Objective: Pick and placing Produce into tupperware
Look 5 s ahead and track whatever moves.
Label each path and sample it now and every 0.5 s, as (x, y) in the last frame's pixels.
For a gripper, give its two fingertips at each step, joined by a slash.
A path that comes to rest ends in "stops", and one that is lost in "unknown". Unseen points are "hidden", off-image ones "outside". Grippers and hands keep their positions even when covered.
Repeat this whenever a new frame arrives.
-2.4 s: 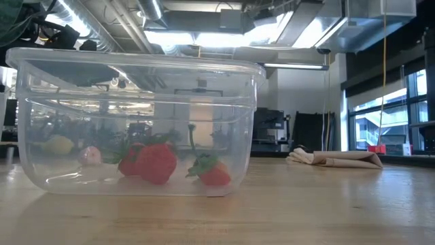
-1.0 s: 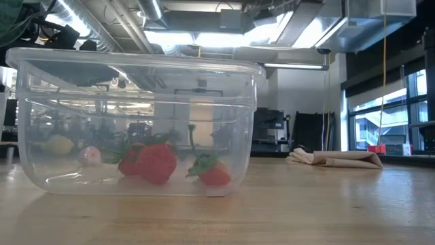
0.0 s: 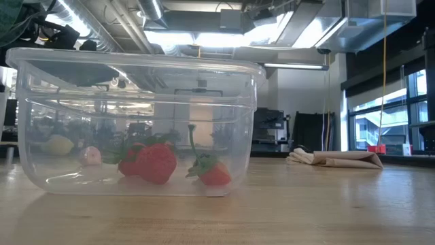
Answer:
robot's right gripper: outside outside outside outside outside outside outside outside outside outside (186, 22)/(189, 34)

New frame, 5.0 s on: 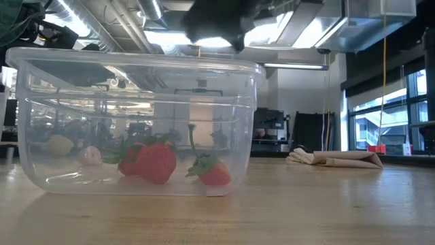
clear plastic tupperware: (136, 122) (160, 110) (194, 97) (177, 89) (120, 108) (109, 112) (111, 112) (114, 112) (126, 114) (133, 116) (135, 117)
long-stemmed strawberry: (212, 171) (241, 176) (233, 182) (229, 182) (90, 202) (52, 210) (65, 211) (82, 213) (156, 206) (204, 200) (207, 199)
large strawberry: (156, 161) (166, 168) (172, 163) (168, 157) (36, 161) hidden (3, 167) (12, 171) (78, 171) (119, 170) (119, 170)
leafy strawberry: (129, 159) (122, 165) (135, 169) (133, 168) hidden hidden hidden hidden (63, 164) stops
bumpy blackberry: hidden hidden hidden (187, 171) (158, 185) (149, 190) (154, 189) (159, 187) (174, 179) (183, 173) (183, 173)
round dark berry: hidden (204, 184) (193, 183) (195, 182) hidden hidden hidden hidden (220, 176) stops
robot's right gripper: (186, 22)/(189, 34) (171, 103)/(173, 113) (171, 106)/(173, 116) (155, 64)/(157, 78) (156, 53)/(159, 72) outside/(155, 17) outside/(117, 34) (131, 4)/(124, 54) (156, 21)/(145, 74) (161, 20)/(148, 60) outside

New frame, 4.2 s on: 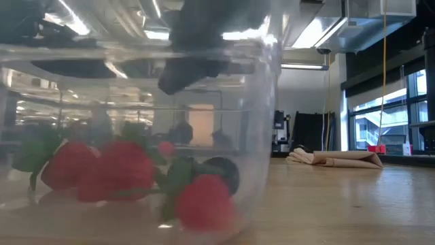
long-stemmed strawberry: (201, 200) (205, 199) (209, 199) stops
robot's left gripper: (109, 85)/(115, 81) (109, 85)/(115, 81) (111, 85)/(117, 80) (112, 85)/(118, 79) (111, 85)/(119, 79) (108, 84)/(118, 75) (109, 83)/(119, 74) (110, 80)/(121, 68) (104, 73)/(115, 67) (103, 91)/(117, 87) (79, 105)/(94, 107)
robot's right gripper: (178, 39)/(163, 87) outside/(147, 33) outside outside (287, 29)/(288, 44) (306, 40)/(307, 50) (305, 48)/(308, 55) (312, 72)/(316, 79) (315, 66)/(319, 73) stops

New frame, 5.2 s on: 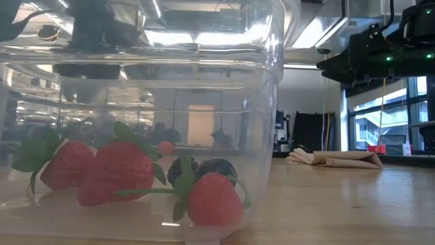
robot's left gripper: (72, 112)/(86, 116) (69, 122)/(80, 127) (64, 132)/(73, 138) (50, 147)/(59, 154) (55, 151)/(65, 158) (54, 152)/(65, 158) (51, 152)/(61, 158) (47, 156)/(59, 162) (52, 157)/(63, 163) stops

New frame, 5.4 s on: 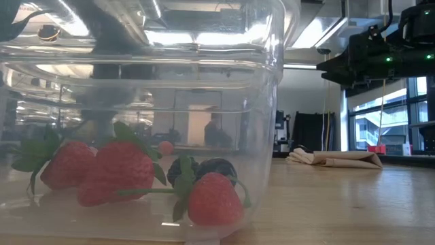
yellow lemon: (87, 131) (105, 95) (133, 64) (160, 32) (187, 0) (168, 9) (159, 7) (137, 101) (101, 164) (84, 165) (88, 165)
large strawberry: (119, 171) (119, 171) (119, 171) (119, 171) (119, 171) (119, 171) (119, 171) (90, 168) hidden hidden hidden
leafy strawberry: (63, 164) (63, 164) (63, 164) (63, 164) (63, 164) (63, 164) (63, 164) (33, 167) (6, 171) (1, 172) (1, 172)
round dark berry: (217, 177) (217, 177) (217, 177) (217, 177) (217, 177) (217, 177) (217, 177) (216, 177) (223, 177) (228, 177) (228, 177)
robot's left gripper: (86, 140)/(95, 143) (174, 45)/(178, 33) outside outside (204, 28)/outside (190, 57)/(148, 23) (186, 54)/(138, 12) (189, 57)/(132, 8) (188, 43)/(158, 14) (178, 65)/(172, 52) (202, 79)/(210, 74)
robot's right gripper: (315, 67)/(319, 75) (315, 61)/(317, 72) (316, 53)/(315, 67) (315, 71)/(314, 86) (317, 74)/(315, 91) stops

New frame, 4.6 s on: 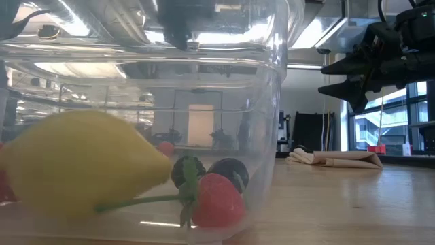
robot's left gripper: (182, 69)/(181, 58) (201, 85)/(208, 81) (194, 126)/(203, 126) (179, 142)/(192, 143) (183, 146)/(196, 146) (181, 160)/(195, 162) (179, 163)/(190, 164) (180, 163)/(188, 164) (183, 163)/(185, 164) (187, 155)/(189, 155) (203, 58)/(204, 57)
robot's right gripper: (320, 72)/(316, 90) (319, 73)/(316, 90) (318, 74)/(315, 89) (318, 71)/(315, 87) (318, 70)/(315, 86) (318, 71)/(315, 87) (318, 71)/(315, 87) (318, 71)/(315, 87) (318, 71)/(315, 87) (318, 71)/(315, 87) (317, 61)/(314, 79)

